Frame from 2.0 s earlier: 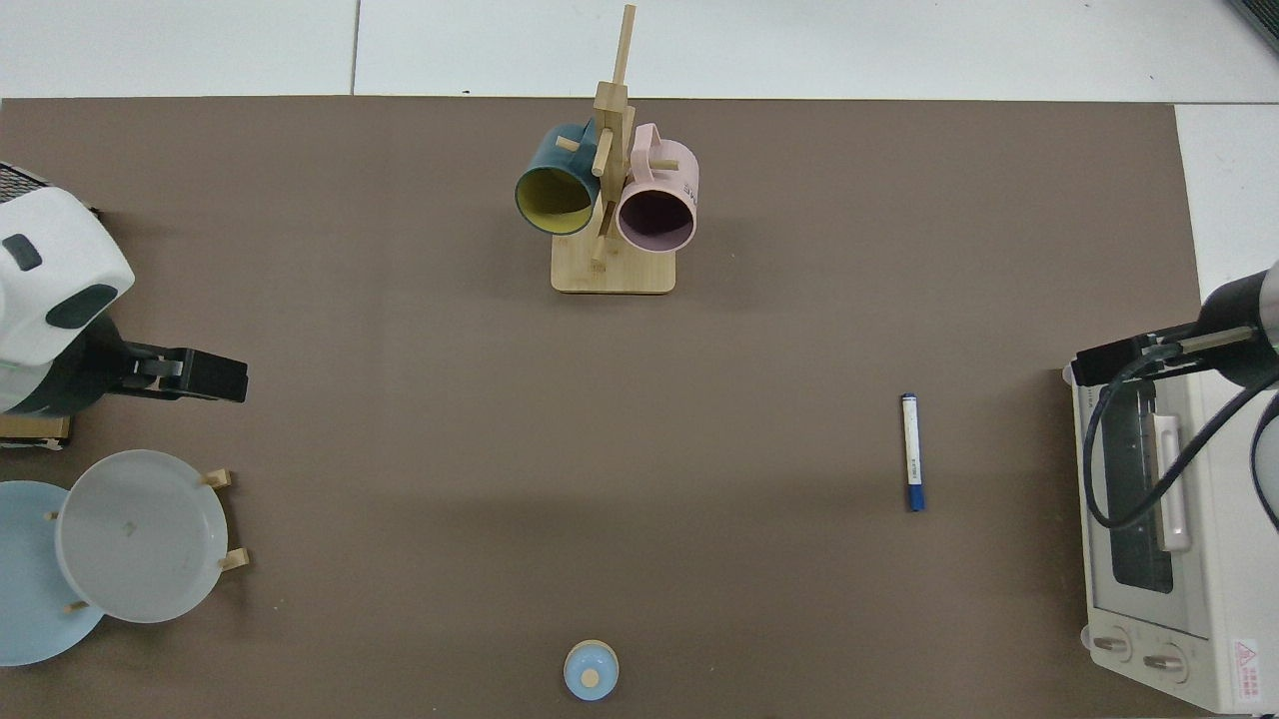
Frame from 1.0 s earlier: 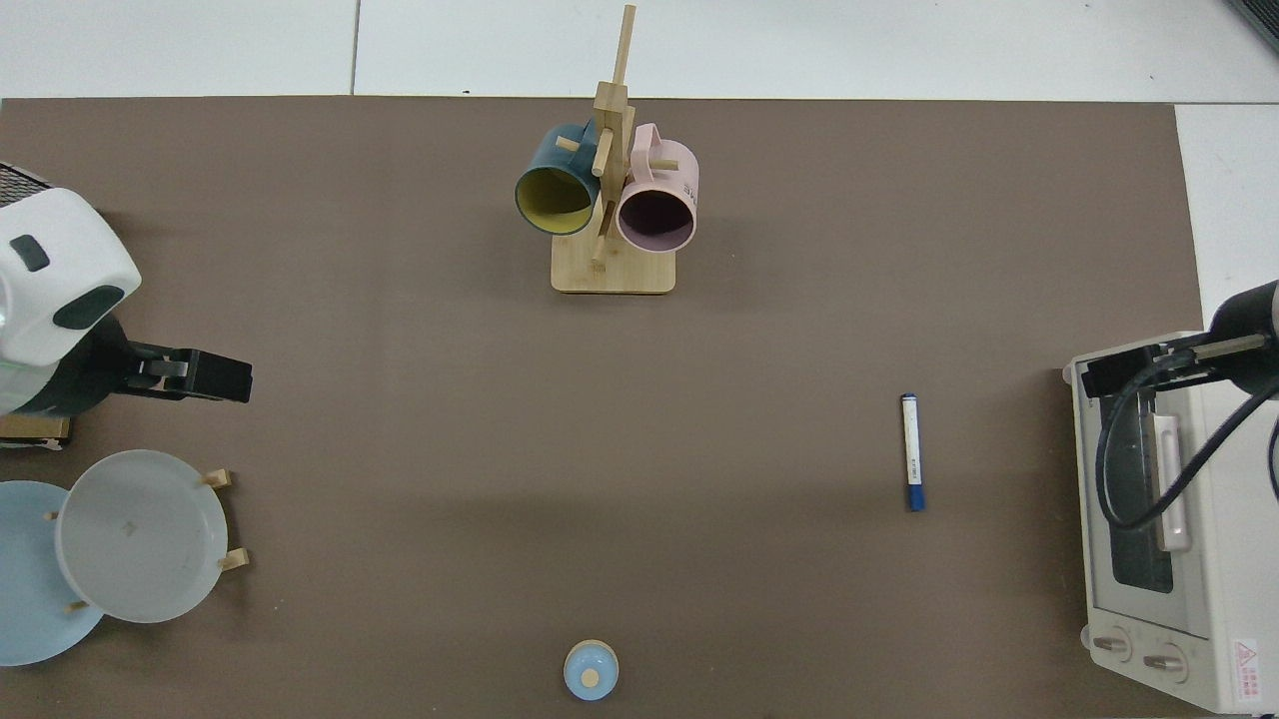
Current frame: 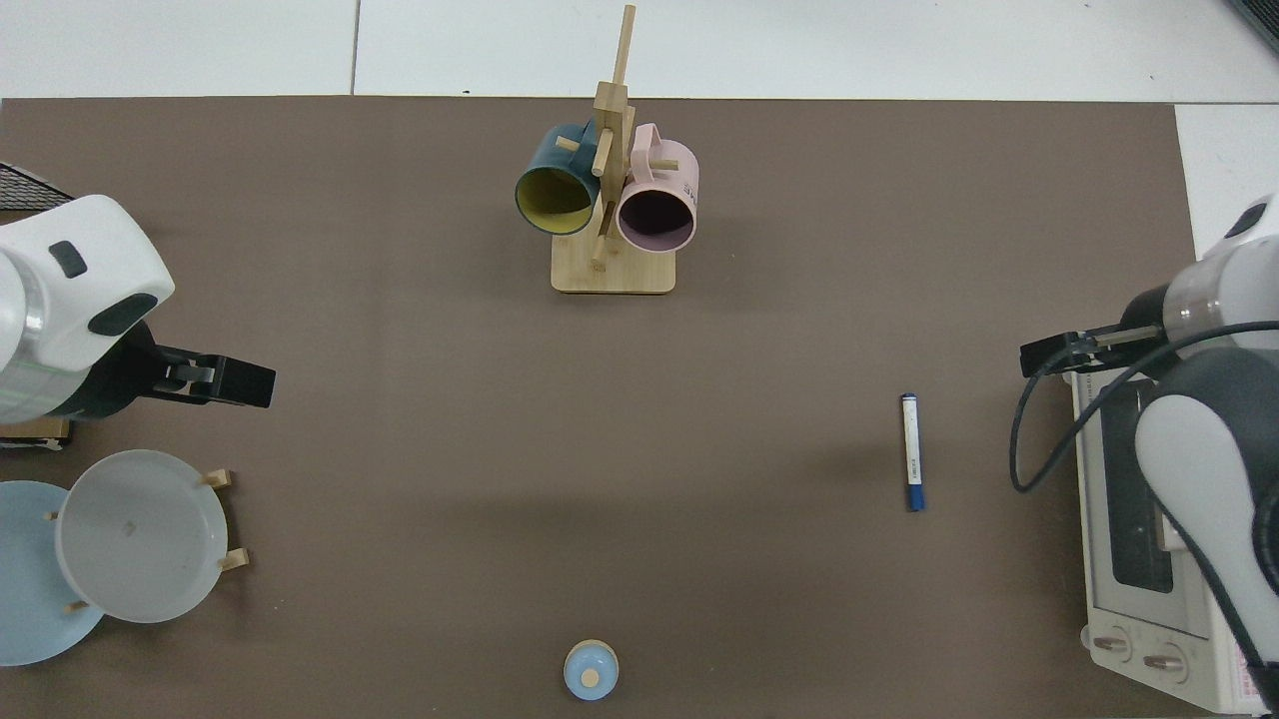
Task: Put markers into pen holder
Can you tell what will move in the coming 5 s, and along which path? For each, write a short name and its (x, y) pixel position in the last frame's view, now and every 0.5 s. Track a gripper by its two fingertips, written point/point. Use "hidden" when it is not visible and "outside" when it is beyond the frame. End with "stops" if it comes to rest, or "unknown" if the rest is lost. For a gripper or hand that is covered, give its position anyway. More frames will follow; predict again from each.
white marker with blue cap: (911, 451) (911, 451) (911, 451) hidden hidden hidden hidden (873, 437) (850, 428) (746, 400) (679, 381)
robot's left gripper: (272, 404)/(168, 385) (291, 428)/(211, 366) (293, 439)/(232, 360) (317, 424)/(270, 332) (316, 423)/(276, 327) (316, 425)/(278, 330) (316, 425)/(279, 330) (317, 425)/(279, 331) (327, 438)/(299, 342) (406, 466)/(391, 368) (499, 502)/(459, 413)
robot's right gripper: (1036, 351)/(953, 358) (987, 389)/(913, 389) (963, 413)/(893, 414) (949, 417)/(881, 417) (937, 418)/(888, 418) (930, 417)/(892, 416) (916, 415)/(904, 414) (893, 409)/(882, 406) (832, 392)/(822, 385) (766, 375)/(757, 366) (696, 357)/(689, 345)

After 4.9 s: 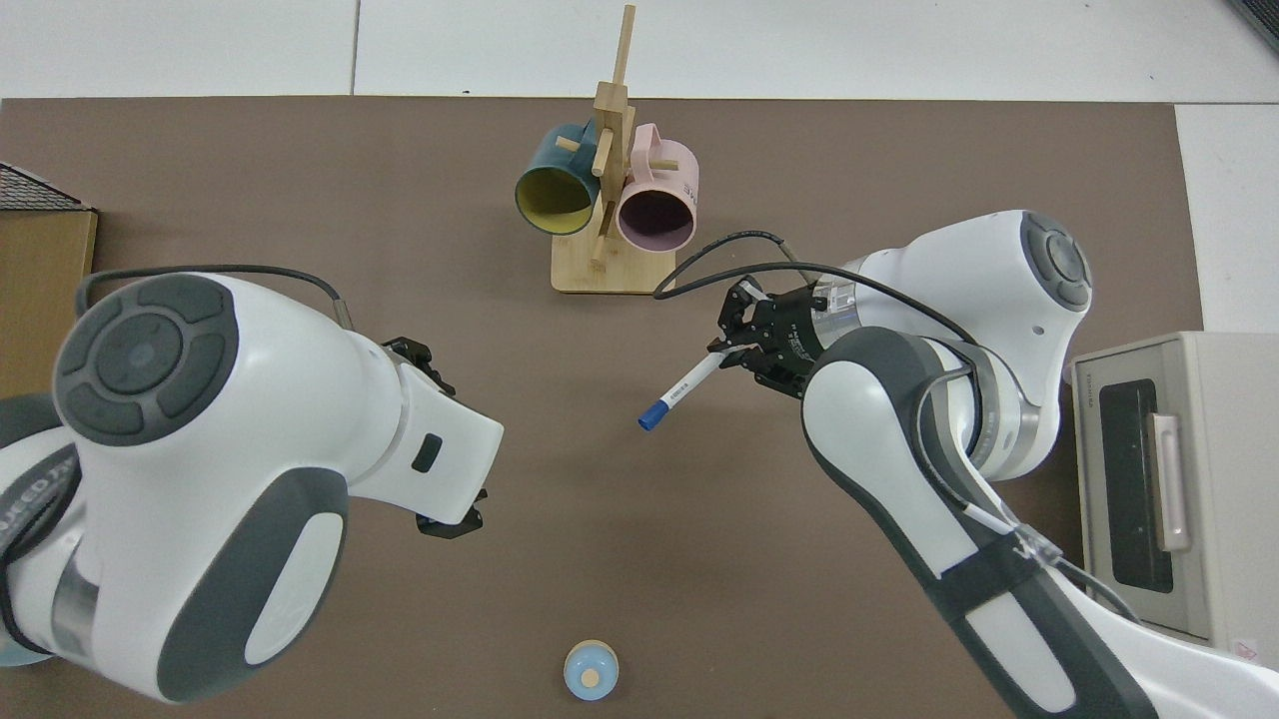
white marker with blue cap: (691, 382) (622, 379) (583, 371) (576, 364) (576, 362) (575, 362) (553, 367) (473, 371) (319, 361) (210, 354) hidden
robot's left gripper: (490, 497)/(454, 406) (532, 495)/(482, 412) (531, 471)/(486, 384) (549, 443)/(505, 360) (568, 420)/(528, 341) (555, 382)/(548, 365) (553, 388)/(546, 372) (453, 389)/(445, 374) (289, 387)/(280, 373) (42, 380)/(34, 363) outside
robot's right gripper: (707, 358)/(700, 345) (655, 368)/(649, 354) (626, 372)/(621, 357) (619, 361)/(615, 346) (619, 361)/(615, 345) (618, 362)/(614, 347) (626, 376)/(614, 327) (703, 387)/(660, 307) (880, 347)/(804, 298) (1036, 298)/(944, 285) (1126, 337)/(1030, 346)

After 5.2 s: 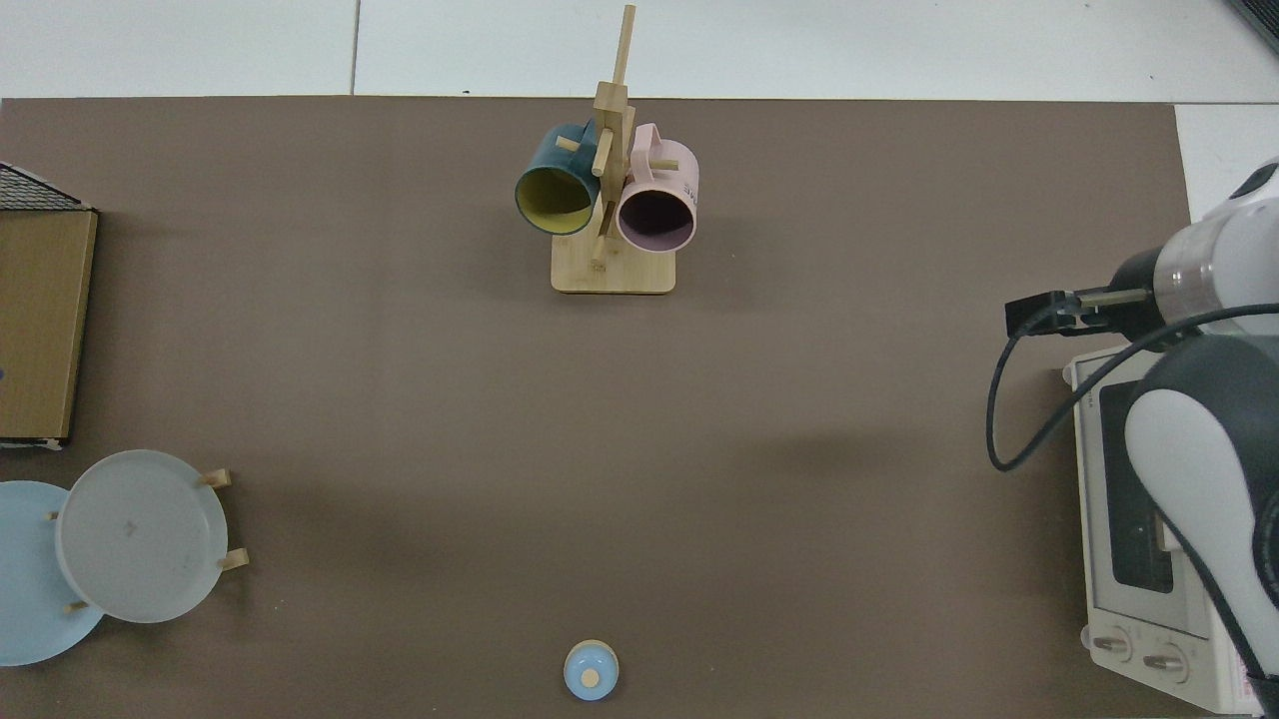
robot's left gripper: outside outside outside outside outside outside outside (50, 351)/(23, 263) (214, 336)/(142, 279) (245, 335)/(156, 307) (191, 353)/(83, 333)

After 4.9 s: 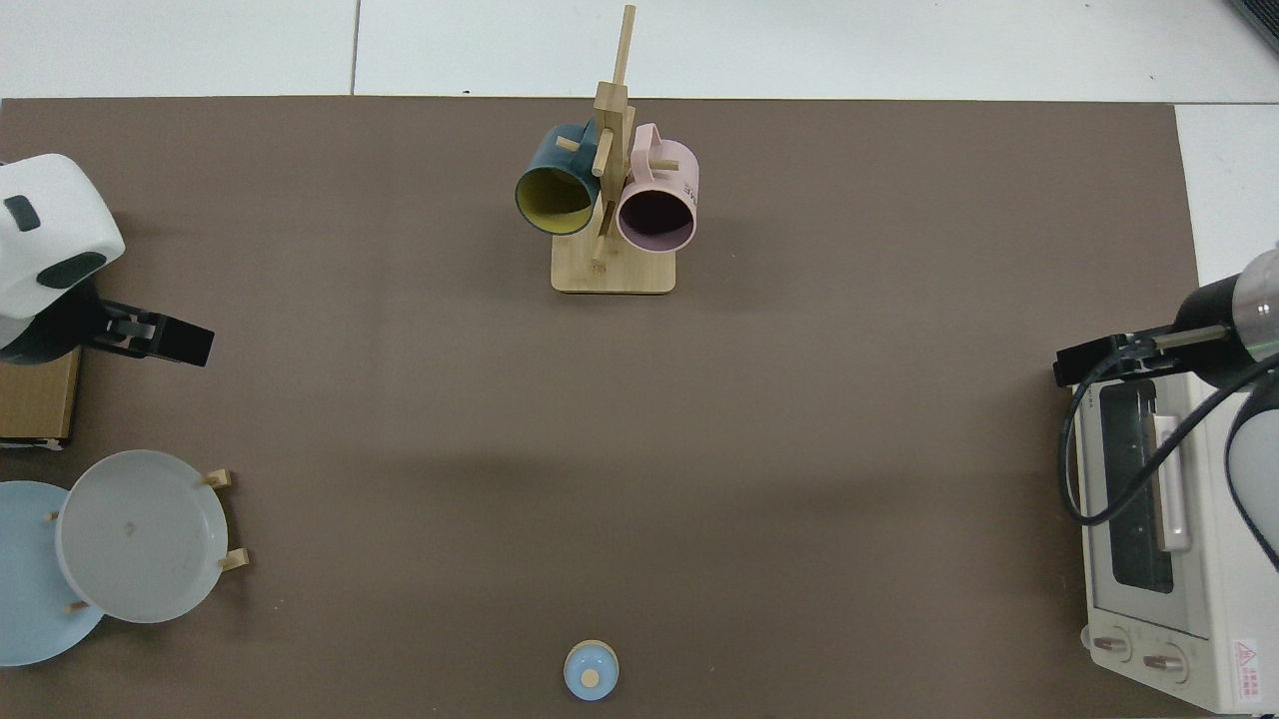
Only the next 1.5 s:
robot's left gripper: (206, 352)/(99, 331) (193, 358)/(88, 342) (213, 357)/(111, 340) (207, 375)/(103, 360)

